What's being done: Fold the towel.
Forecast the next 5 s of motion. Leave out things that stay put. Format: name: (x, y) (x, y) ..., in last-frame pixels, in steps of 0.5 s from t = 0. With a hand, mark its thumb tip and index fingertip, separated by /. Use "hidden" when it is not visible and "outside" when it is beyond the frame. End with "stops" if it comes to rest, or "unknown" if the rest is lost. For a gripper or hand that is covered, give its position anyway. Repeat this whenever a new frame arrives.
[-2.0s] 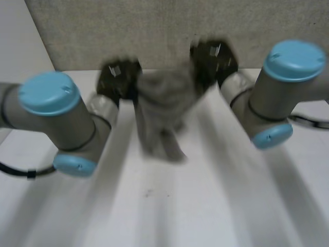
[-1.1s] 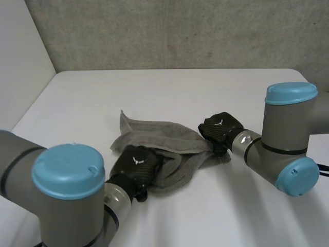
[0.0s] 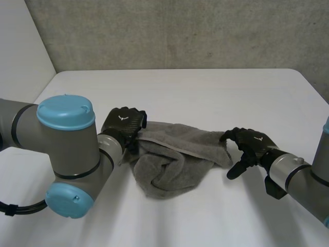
gray towel: (173, 155) (171, 155) (166, 154) (162, 151) (152, 36) (163, 69) (175, 102) (184, 128) (181, 125) (174, 120) (159, 111)
left robot hand: (134, 151)/(144, 126) (138, 136)/(145, 122) (125, 133)/(132, 120) (122, 128)/(128, 116) (70, 25)/(75, 6) (72, 55)/(77, 39) (73, 85)/(79, 72) (72, 105)/(80, 94) (75, 94)/(83, 83) (74, 90)/(81, 80) (66, 78)/(73, 66)
right robot hand: (230, 176)/(221, 139) (216, 148)/(213, 139) (214, 160)/(208, 141) (217, 146)/(210, 132) (244, 34)/(236, 14) (243, 87)/(235, 69) (241, 140)/(233, 124) (232, 179)/(222, 159) (196, 180)/(189, 144) (214, 152)/(216, 130) (247, 111)/(247, 100)

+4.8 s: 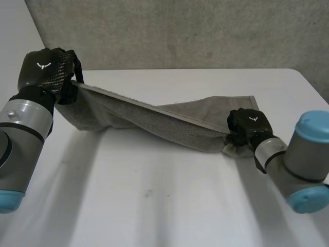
gray towel: (164, 119) (152, 99) (168, 99) (164, 94) (165, 100) (169, 109) (172, 118) (171, 111) (175, 103) (178, 115) (178, 123)
left robot hand: (75, 93)/(81, 83) (52, 55)/(60, 40) (79, 54)/(84, 39) (76, 86)/(81, 75) (75, 100)/(80, 90) (77, 108)/(82, 97) (79, 116)/(84, 105) (71, 108)/(77, 97) (47, 73)/(57, 60) (84, 87)/(91, 75) (82, 102)/(88, 90)
right robot hand: (228, 139)/(230, 129) (275, 70)/(274, 58) (257, 54)/(252, 38) (236, 95)/(225, 82) (236, 117)/(228, 101) (241, 131)/(238, 110) (246, 145)/(248, 120) (273, 100)/(274, 89) (292, 65)/(280, 48) (262, 71)/(254, 56) (261, 88)/(251, 74)

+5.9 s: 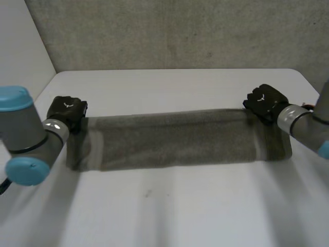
gray towel: (180, 139) (177, 139) (175, 138) (172, 138) (234, 146) (202, 146) (185, 147) (177, 149) (170, 150) stops
left robot hand: (78, 129)/(84, 116) (83, 128)/(87, 102) (88, 127)/(91, 87) (94, 126)/(94, 73) (92, 126)/(93, 72) (105, 123)/(108, 67) (110, 123)/(113, 67) (110, 125)/(113, 69) (111, 127)/(112, 71) (130, 117)/(134, 60) (138, 106)/(141, 43)
right robot hand: (259, 118)/(246, 107) (264, 128)/(253, 115) (270, 139)/(261, 123) (275, 149)/(269, 132) outside (159, 168)/(138, 144) (159, 168)/(138, 143) (159, 167)/(136, 142) (158, 167)/(135, 140) (194, 131)/(179, 86) (217, 94)/(210, 46)

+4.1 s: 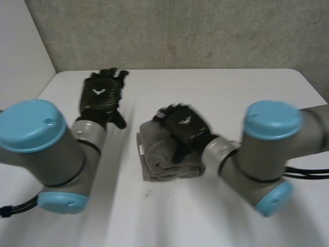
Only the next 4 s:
gray towel: (170, 150) (170, 150) (170, 150) (170, 150) (170, 150) (197, 142) (304, 111) hidden hidden
left robot hand: (124, 127)/(127, 73) (132, 115)/(135, 56) (133, 104)/(136, 41) (111, 96)/(110, 27) (88, 87)/(83, 14) (70, 80)/(62, 4) (71, 82)/(63, 6) (71, 82)/(65, 7) (72, 82)/(66, 6)
right robot hand: (175, 160)/(155, 118) (199, 123)/(186, 78) (221, 93)/(214, 43) (237, 85)/(233, 32) (254, 78)/(252, 20) (267, 72)/(267, 10) (268, 70)/(267, 7) stops

